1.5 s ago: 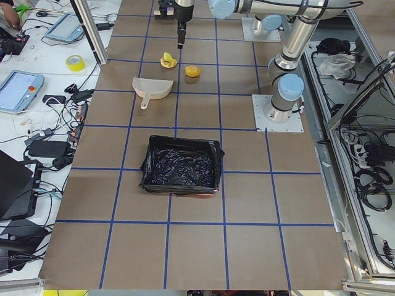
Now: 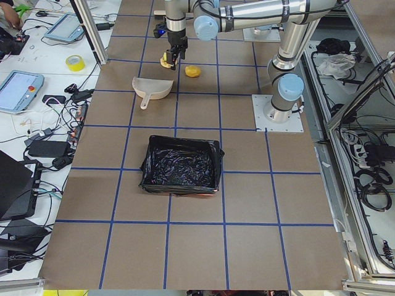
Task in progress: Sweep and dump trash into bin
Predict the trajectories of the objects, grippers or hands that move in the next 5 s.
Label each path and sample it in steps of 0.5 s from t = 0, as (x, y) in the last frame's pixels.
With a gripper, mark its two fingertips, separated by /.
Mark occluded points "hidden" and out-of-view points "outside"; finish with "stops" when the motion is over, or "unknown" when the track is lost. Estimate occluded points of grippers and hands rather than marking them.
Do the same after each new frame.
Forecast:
beige hand brush with black bristles: (170, 13) (170, 13) (170, 13) (170, 13) (170, 13) (170, 13) (167, 12) (164, 10) (161, 9) (162, 22) (165, 33)
robot's left gripper: (169, 75)/(179, 65) (152, 87)/(168, 82) (140, 96)/(157, 96) (140, 99)/(157, 100) (141, 102)/(157, 103) (141, 103)/(154, 103) (144, 103)/(150, 103) (143, 102)/(149, 103) (146, 102)/(152, 103) stops
robot's right gripper: outside (185, 10)/(183, 1) (184, 15)/(182, 7) (182, 14)/(181, 8) (183, 14)/(182, 9) (183, 14)/(183, 12) (182, 11)/(182, 9) (178, 7)/(178, 5) (174, 10)/(174, 8) (175, 25)/(176, 23) (180, 37)/(181, 35)

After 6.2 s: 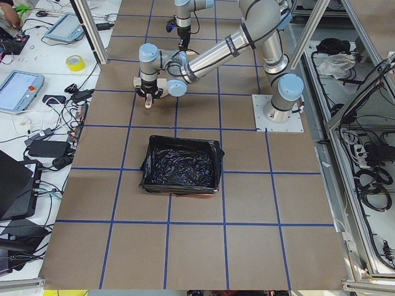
beige dustpan: (152, 89) (152, 89) (152, 89) (152, 89) (152, 89) (152, 88) (166, 89) (178, 89) (187, 88) (191, 88) (190, 89)
beige hand brush with black bristles: (176, 56) (173, 62) (169, 68) (168, 69) (169, 64) (170, 59) (181, 49) (190, 46) (195, 56) (198, 65) (195, 69)
golden potato-shaped lump: hidden hidden hidden hidden hidden hidden hidden (193, 72) hidden hidden (184, 81)
small yellow sponge: hidden hidden (161, 76) (161, 77) (161, 79) (161, 81) (175, 82) (186, 83) (195, 83) (200, 83) (199, 84)
pale curved food scrap: hidden hidden (161, 84) (161, 84) (161, 85) (161, 85) (176, 86) (188, 86) (197, 85) stops
robot's left gripper: (147, 102)/(153, 102) (147, 102)/(153, 102) (147, 102)/(153, 102) (147, 102)/(153, 102) (147, 102)/(153, 102) (146, 101)/(152, 102) (154, 102)/(160, 103) (176, 102)/(182, 103) (187, 101)/(192, 101) stops
robot's right gripper: (184, 57)/(185, 55) (179, 62)/(181, 60) (178, 69)/(180, 67) (176, 73)/(178, 71) (177, 71)/(179, 70) (179, 60)/(181, 58) (189, 47)/(191, 44) (207, 45)/(208, 42) (212, 55)/(213, 53) (210, 66)/(211, 64) (210, 73)/(211, 71)

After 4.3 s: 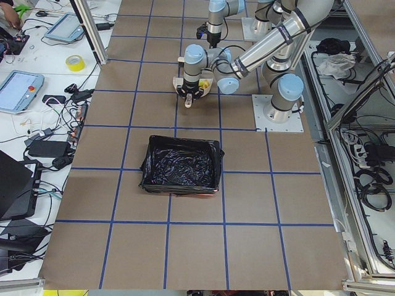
beige dustpan: (192, 88) (190, 89) (190, 89) (189, 88) (178, 86) (167, 83) (169, 100) (176, 121) (185, 141) (193, 162) (188, 165)
beige hand brush with black bristles: (199, 62) (197, 70) (192, 66) (186, 61) (176, 34) (165, 7) (164, 1) (165, 3) (167, 6) (168, 9) (169, 10)
golden potato-shaped lump: hidden (185, 81) (182, 81) (179, 80) (167, 77) (154, 74) (155, 90) (162, 110) (169, 130) (176, 150) (172, 152)
small yellow sponge: (201, 83) (199, 84) (198, 84) (198, 84) (188, 81) (177, 79) hidden hidden hidden hidden hidden
pale curved food scrap: (202, 85) (200, 86) (200, 86) (199, 86) (189, 84) (179, 81) hidden hidden hidden (210, 158) (206, 156)
robot's left gripper: (186, 101)/(192, 102) (185, 102)/(190, 103) (185, 102)/(190, 103) (184, 102)/(190, 103) (174, 99)/(180, 100) (163, 99)/(170, 99) (167, 118)/(174, 118) (176, 140)/(184, 140) (185, 167)/(194, 167) (190, 185)/(198, 185) (177, 181)/(186, 182)
robot's right gripper: (211, 63)/(212, 61) (210, 71)/(211, 69) (209, 73)/(210, 71) (201, 62)/(202, 59) (188, 33)/(189, 31) (179, 8)/(180, 6) outside (178, 5)/(178, 3) (181, 9)/(181, 7) stops

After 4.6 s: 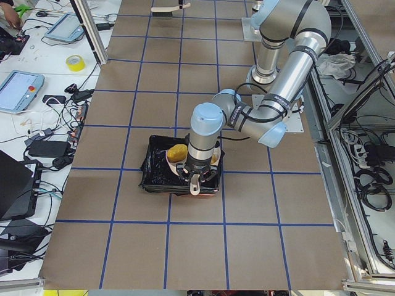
beige dustpan: (194, 165) (187, 165) (180, 163) (163, 143) (145, 123) (136, 105) (144, 98) (148, 96) (151, 94) stops
golden potato-shaped lump: (177, 153) (171, 152) (165, 150) stops
pale curved food scrap: (210, 158) (205, 155) (201, 152) stops
robot's left gripper: (190, 186)/(198, 186) (175, 179)/(184, 180) (163, 162)/(172, 162) (133, 144)/(142, 147) (122, 125)/(130, 128) (132, 114)/(139, 116) (140, 108)/(146, 110) (143, 109)/(149, 110) (144, 108)/(150, 109) (144, 108)/(150, 109) (140, 99)/(156, 99)
robot's right gripper: (180, 11)/(180, 8) (181, 11)/(181, 8) (182, 11)/(183, 9) (184, 13)/(184, 11) (184, 13)/(184, 10) (183, 13)/(184, 7) (179, 3)/outside outside outside outside outside

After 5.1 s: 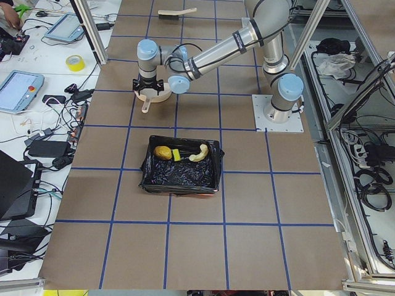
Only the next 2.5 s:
robot's left gripper: (141, 93)/(158, 93) (161, 80)/(177, 75) (182, 72)/(193, 62) (180, 59)/(182, 45) (181, 47)/(182, 35) (183, 46)/(184, 34)

